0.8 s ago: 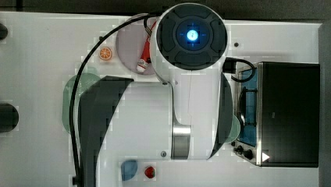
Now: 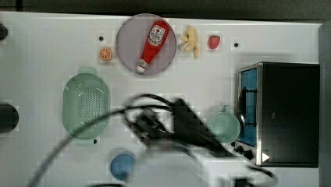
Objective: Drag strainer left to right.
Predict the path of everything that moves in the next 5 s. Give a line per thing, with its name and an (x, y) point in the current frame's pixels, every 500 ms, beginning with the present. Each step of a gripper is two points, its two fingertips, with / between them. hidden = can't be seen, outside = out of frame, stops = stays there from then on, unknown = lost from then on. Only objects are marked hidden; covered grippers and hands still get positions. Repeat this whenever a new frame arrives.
green oval strainer: (86, 106) (86, 106) (86, 106) (86, 106) (86, 106) (86, 106) (88, 106) (98, 107) (112, 110) (133, 112) (152, 112)
gripper: (178, 150)/(149, 118) (98, 123)/(74, 102) (67, 131)/(55, 108) (77, 128)/(75, 106) (85, 123)/(84, 102) (93, 125)/(92, 104) (102, 118)/(102, 98) (113, 119)/(115, 98) (129, 125)/(130, 104) (147, 123)/(149, 102) (166, 121)/(167, 101)

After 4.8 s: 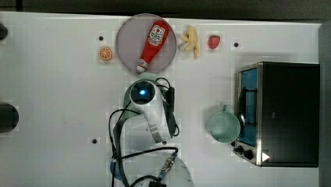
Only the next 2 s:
green oval strainer: (146, 112) (159, 113) (172, 113) (179, 114) (178, 114)
gripper: (160, 122)/(161, 102) (175, 121)/(176, 101) (188, 124)/(188, 104) (189, 123)/(187, 102) (184, 127)/(175, 101)

